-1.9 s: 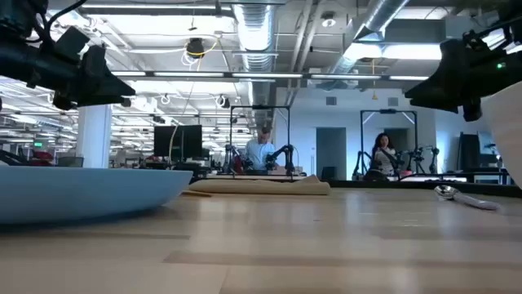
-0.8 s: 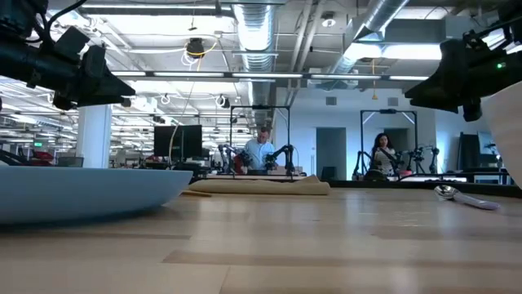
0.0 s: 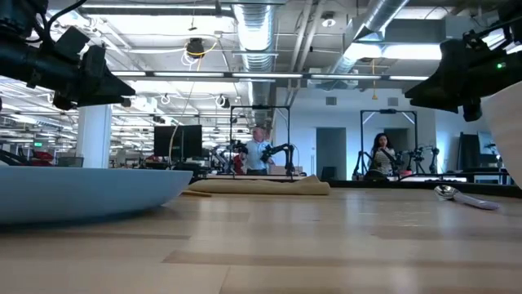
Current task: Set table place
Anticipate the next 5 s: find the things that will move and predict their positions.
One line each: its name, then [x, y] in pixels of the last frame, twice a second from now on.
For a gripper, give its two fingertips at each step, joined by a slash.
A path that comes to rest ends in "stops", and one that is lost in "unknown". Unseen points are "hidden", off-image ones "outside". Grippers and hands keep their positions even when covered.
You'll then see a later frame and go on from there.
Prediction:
robot's right gripper: [405, 97]/[410, 104] [405, 97]/[410, 104] [404, 92]/[409, 99] [418, 9]/[420, 25] outside outside/[309, 3] [247, 45]/[256, 63] [207, 76]/[223, 105] [187, 114]/[207, 143] [183, 148]/[205, 173] [175, 154]/[197, 178]

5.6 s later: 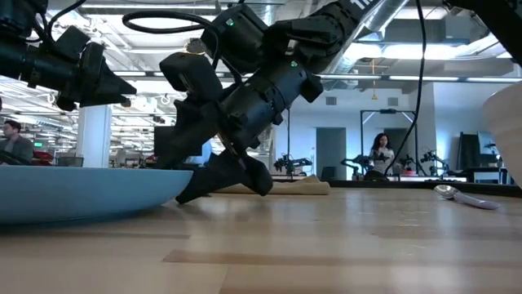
light blue plate: [57, 194] [61, 192] [84, 184] [151, 197] [266, 191] [269, 192] [272, 192] stops
robot's right gripper: [155, 171]/[179, 196] [165, 181]/[185, 200] [187, 197]/[188, 198] [263, 180]/[264, 180] [310, 190]/[310, 190] [314, 193]/[323, 195] [313, 163]/[324, 167] [408, 35]/[402, 58] outside/[483, 13] outside outside

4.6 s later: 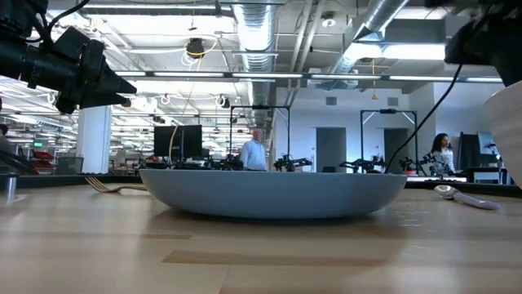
light blue plate: [273, 193] [273, 193] [273, 193] [273, 193] [273, 193] [273, 193] [273, 193] [273, 193] [274, 193] [268, 194] [254, 196]
white ribbed bowl: [519, 137] [519, 137] [518, 132] [514, 54] [343, 11] [287, 64] [281, 131] [272, 131] [273, 139] [275, 142] [279, 128]
robot's right gripper: outside outside outside outside [343, 50]/[343, 50] [299, 98]/[299, 98] [298, 148]/[298, 148] [291, 149]/[291, 149] [292, 150]/[292, 150] [288, 182]/[288, 183] [296, 180]/[302, 183]

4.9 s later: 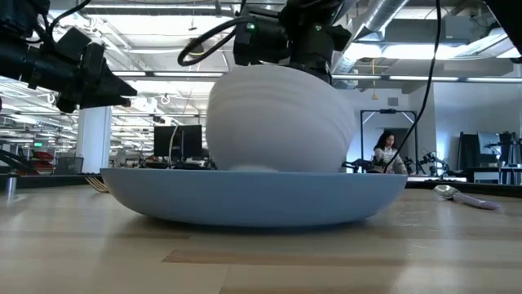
white ribbed bowl: [280, 127] [274, 131] [266, 140] [259, 147] [264, 148] [261, 152] stops
robot's right gripper: [292, 179]/[298, 182] [293, 178]/[302, 183] [293, 175]/[302, 183] [292, 174]/[303, 183] [295, 174]/[306, 183] [288, 160]/[299, 171] [269, 129]/[281, 144] [242, 67]/[249, 91] [243, 51]/[250, 71] [262, 20]/[268, 39] [299, 30]/[303, 49]

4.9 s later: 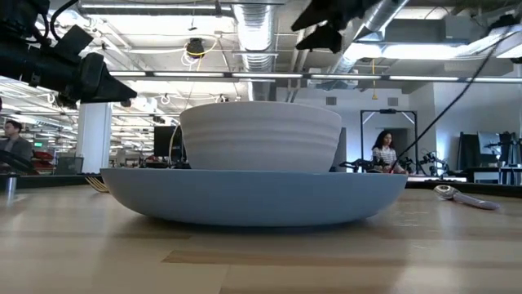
robot's left gripper: [127, 99]/[135, 97] [128, 101]/[136, 94] [133, 88]/[139, 80] [102, 100]/[113, 93] [64, 127]/[87, 127] [88, 150]/[110, 150] [81, 179]/[105, 178] [90, 190]/[111, 187] [104, 189]/[109, 188] [129, 181]/[130, 181] [180, 138]/[181, 138]
robot's right gripper: [292, 29]/[296, 48] [326, 38]/[330, 59] [323, 40]/[327, 61] [323, 42]/[326, 63] [323, 43]/[327, 63] [325, 35]/[325, 58] stops

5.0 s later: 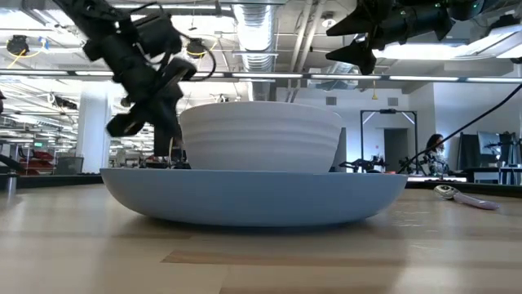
gold fork: hidden [249, 61] [290, 25] [302, 31] [314, 36] [322, 37] [324, 38] [325, 44] [328, 47] [339, 46] [372, 36]
robot's left gripper: [180, 138]/[181, 138] [218, 58]/[218, 57] [250, 32]/[250, 32] [274, 35]/[274, 35] [283, 39]/[283, 39] [280, 46]/[280, 46] [281, 45]/[281, 45] [286, 42]/[286, 41] [275, 40]/[276, 38] [243, 47]/[243, 45] [221, 8]/[221, 7]
robot's right gripper: [326, 35]/[325, 58] [325, 33]/[325, 58] [326, 10]/[325, 44] [329, 2]/[326, 41] [317, 20]/[316, 59] [312, 17]/[311, 47] [312, 25]/[312, 35] [314, 41]/[314, 43] [316, 42]/[316, 45] [325, 52]/[326, 54] [358, 38]/[358, 41]

